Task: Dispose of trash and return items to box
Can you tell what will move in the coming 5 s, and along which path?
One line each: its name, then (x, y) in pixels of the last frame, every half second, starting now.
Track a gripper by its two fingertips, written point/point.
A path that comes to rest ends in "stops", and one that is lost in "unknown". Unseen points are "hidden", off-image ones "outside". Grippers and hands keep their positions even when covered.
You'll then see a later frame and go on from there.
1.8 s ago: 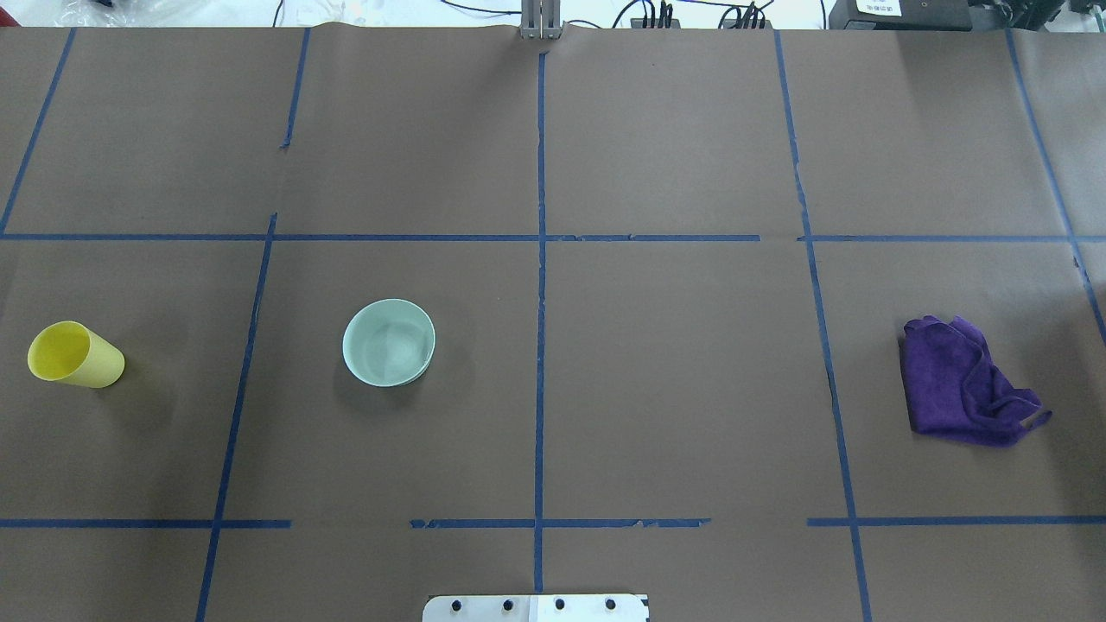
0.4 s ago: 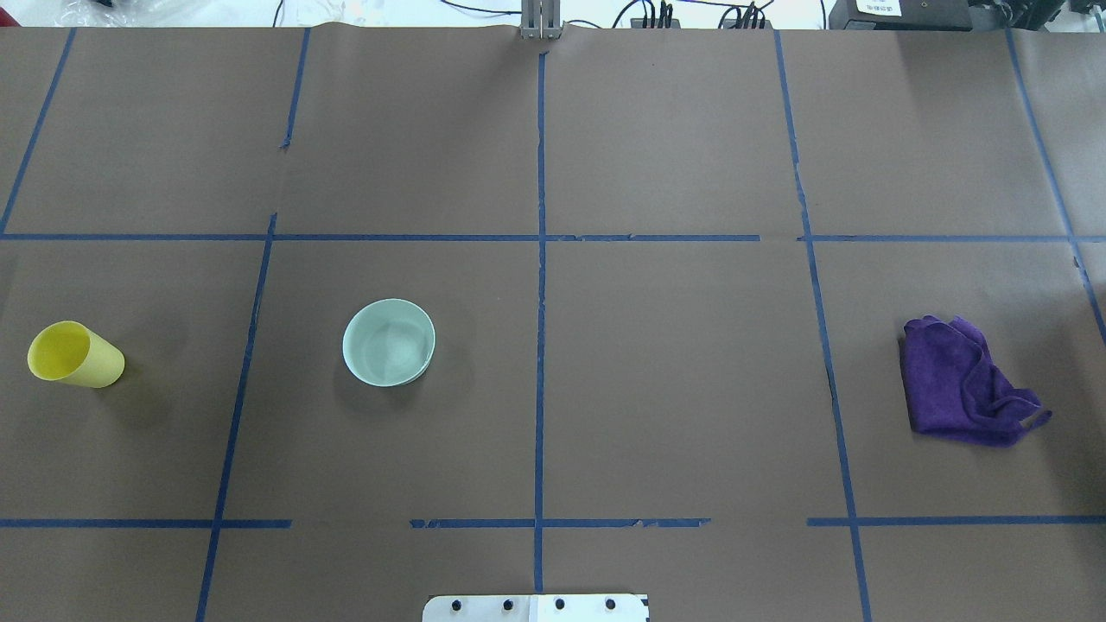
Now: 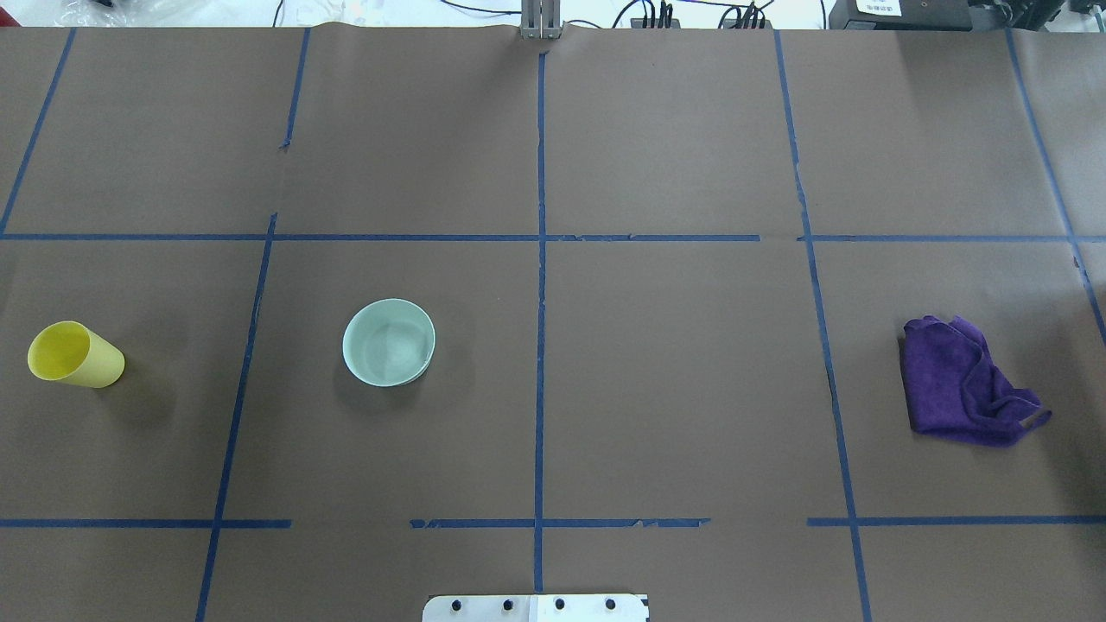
yellow plastic cup: (76, 354) (76, 354) (76, 354) (76, 354) (79, 352) (39, 356) hidden hidden hidden hidden hidden
left gripper: outside outside (50, 312)/(33, 316) (52, 328)/(35, 333) (52, 336)/(39, 340) outside outside outside outside outside outside

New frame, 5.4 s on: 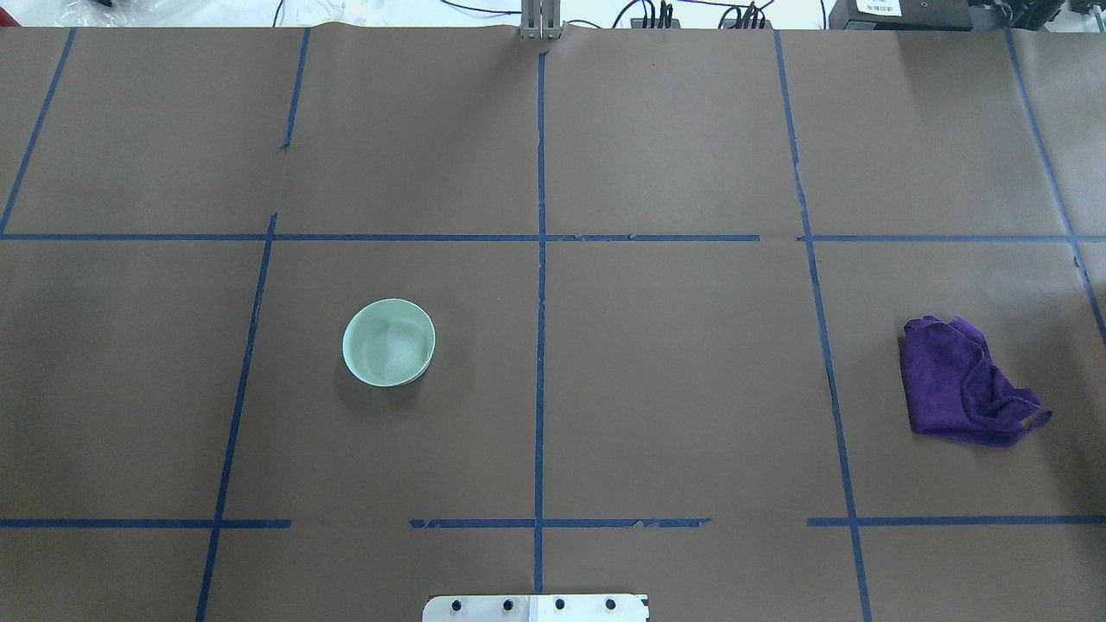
purple cloth: (964, 385) (964, 385) (964, 385) (964, 385) (964, 385) (963, 385) (964, 385) (1070, 344) hidden hidden hidden
right gripper: outside outside outside (1033, 339)/(1049, 344) (981, 393)/(994, 402) (1001, 407)/(1008, 417) (1014, 399)/(1019, 406) outside outside outside outside

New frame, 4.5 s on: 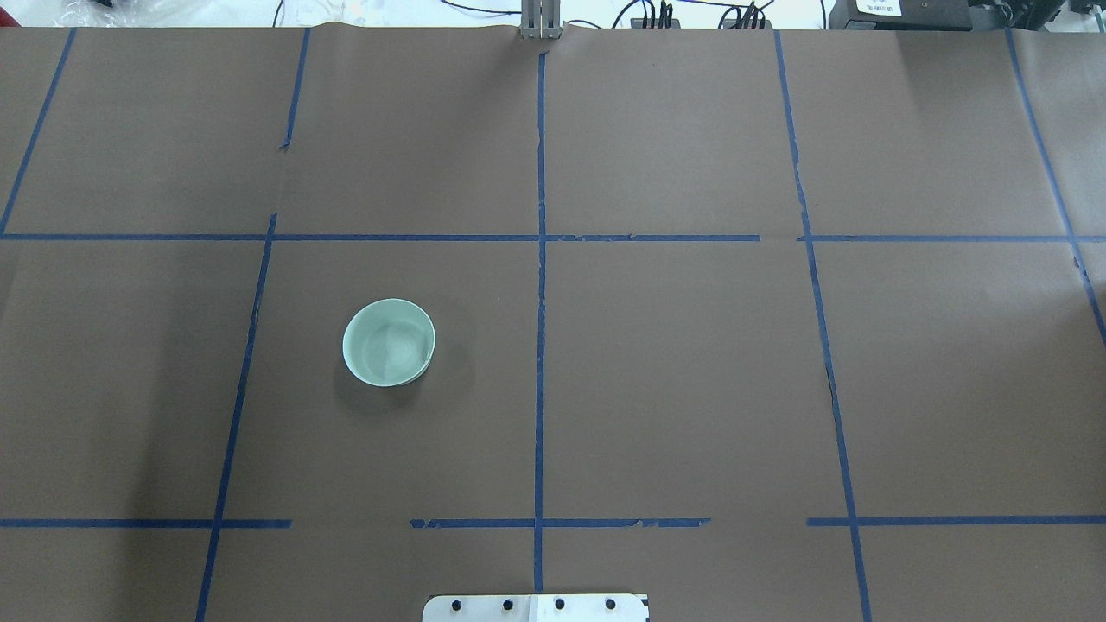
pale green bowl: (389, 342) (389, 342) (389, 342) (389, 342) (389, 342) (389, 342) (389, 342) (391, 339) (326, 299) (119, 189) hidden
left gripper: outside outside outside (33, 194)/(24, 188) (235, 267)/(225, 261) (340, 335)/(328, 327) (362, 351)/(349, 352) (367, 342)/(357, 348) (363, 330)/(356, 335) outside outside

